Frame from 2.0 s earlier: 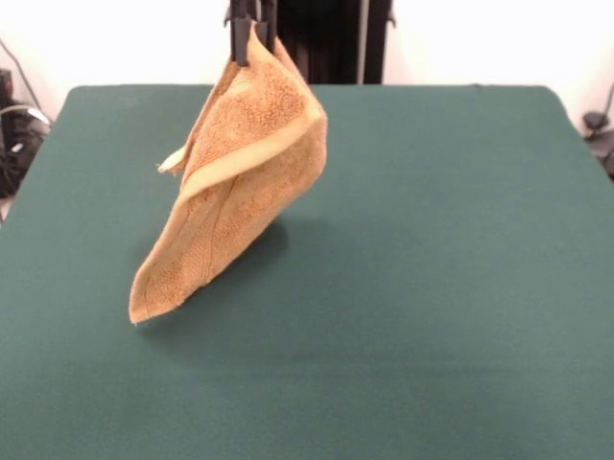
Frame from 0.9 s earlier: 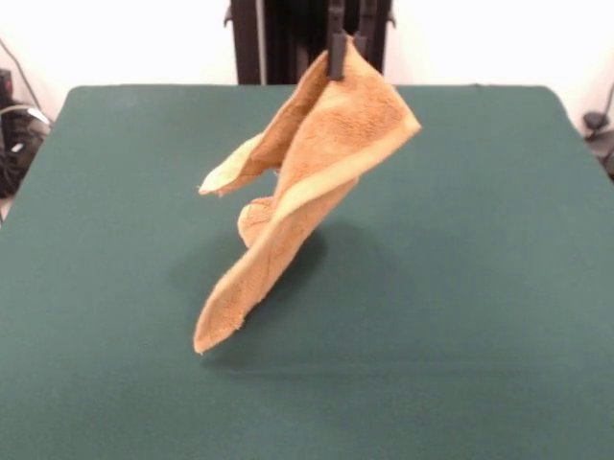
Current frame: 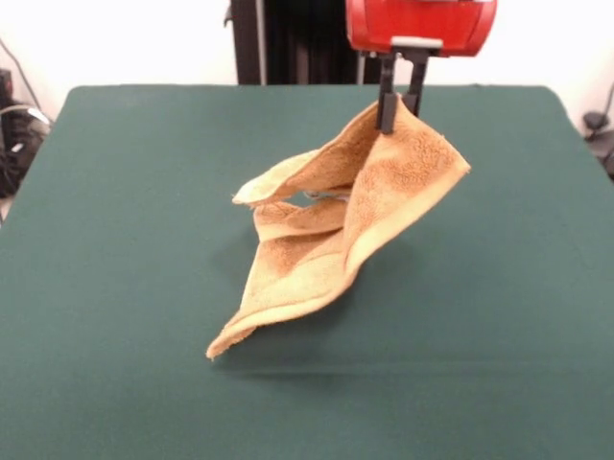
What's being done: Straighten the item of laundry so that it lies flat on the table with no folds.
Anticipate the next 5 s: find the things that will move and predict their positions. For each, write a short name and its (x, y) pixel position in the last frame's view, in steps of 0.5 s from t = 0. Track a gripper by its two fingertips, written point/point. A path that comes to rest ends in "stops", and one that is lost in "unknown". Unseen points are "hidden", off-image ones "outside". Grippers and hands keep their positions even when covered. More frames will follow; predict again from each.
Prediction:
orange towel: (340, 215) (343, 217) (345, 220) (342, 254) (340, 271) (343, 277) (349, 280) (348, 279) (350, 280) (352, 283) (357, 287)
gripper: (398, 133)/(398, 133) (403, 136)/(403, 136) (405, 140)/(405, 140) (406, 176)/(406, 176) (400, 197)/(400, 197) (410, 218)/(410, 218) (434, 239)/(434, 239) (429, 239)/(429, 239) (431, 240)/(431, 240) (436, 249)/(436, 249) (445, 264)/(445, 264)

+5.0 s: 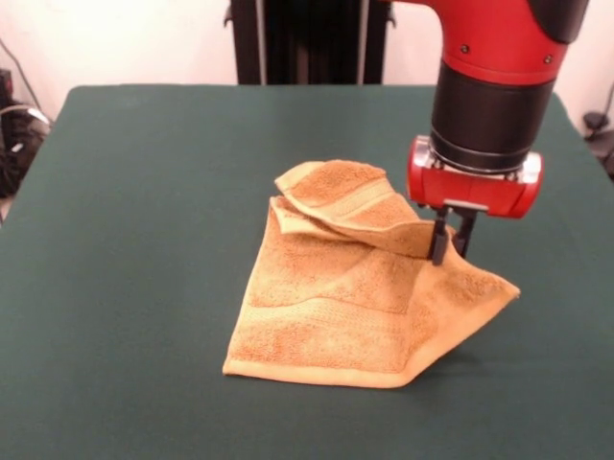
orange towel: (357, 287) (366, 289) (370, 289) (370, 289) (372, 289) (373, 289) (374, 293) (378, 296) stops
gripper: (450, 268)/(450, 268) (484, 279)/(484, 279) (493, 279)/(493, 279) (495, 280)/(495, 280) (499, 280)/(499, 280) (501, 281)/(501, 281) (499, 287)/(490, 285) (515, 292)/(470, 283) (519, 293)/(473, 284) (529, 263)/(481, 255) (533, 198)/(481, 191)

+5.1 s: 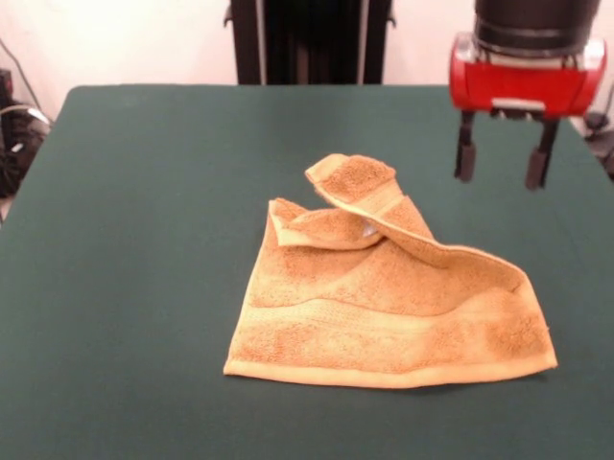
gripper: (529, 187)/(476, 180) (487, 139)/(432, 132) (429, 124)/(374, 117) (384, 139)/(332, 130) (346, 148)/(297, 139) (339, 170)/(289, 164) (346, 188)/(296, 187) (377, 189)/(327, 192) (387, 189)/(336, 193) (378, 184)/(329, 189) (381, 179)/(336, 188)

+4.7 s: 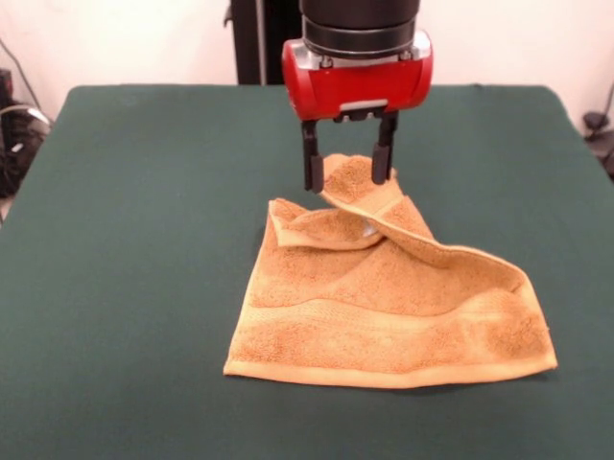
gripper: (376, 183)/(328, 188) (384, 177)/(341, 188) (389, 175)/(348, 188) (388, 176)/(346, 188) (362, 179)/(319, 190) (350, 187)/(308, 199) (347, 193)/(305, 204) (346, 196)/(306, 208) (346, 193)/(306, 204) (348, 190)/(308, 201) (360, 188)/(322, 200)

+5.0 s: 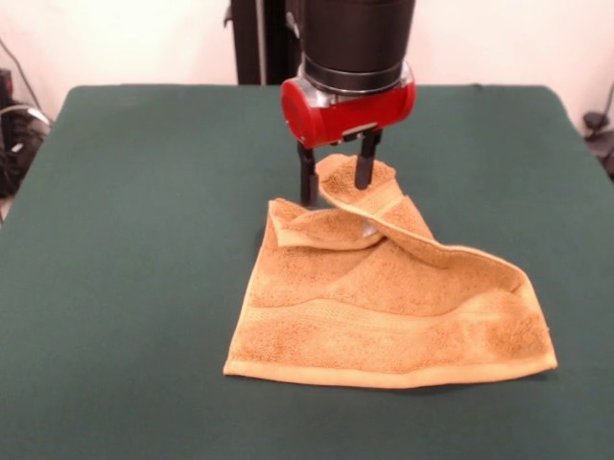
gripper: (360, 188)/(322, 200) (374, 189)/(337, 201) (367, 188)/(330, 201) (366, 188)/(329, 200) (363, 188)/(327, 200) (358, 190)/(323, 202) (352, 192)/(317, 204) (350, 195)/(315, 207) (352, 195)/(318, 207) (367, 195)/(334, 208) (363, 196)/(330, 209)

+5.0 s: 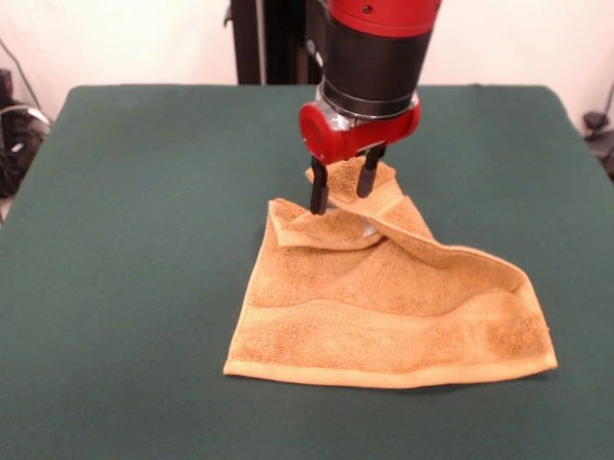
orange towel: (381, 297) (381, 297) (381, 297) (382, 297) (381, 297) (381, 297) (381, 297) (383, 297) (392, 297) (396, 294) (398, 292)
gripper: (363, 196)/(330, 209) (365, 202)/(333, 216) (370, 209)/(340, 223) (371, 210)/(341, 224) (356, 217)/(356, 217) (356, 217)/(356, 217) (357, 216)/(357, 216) (362, 215)/(362, 215) (387, 206)/(387, 206) (420, 191)/(420, 191) (424, 187)/(424, 187)

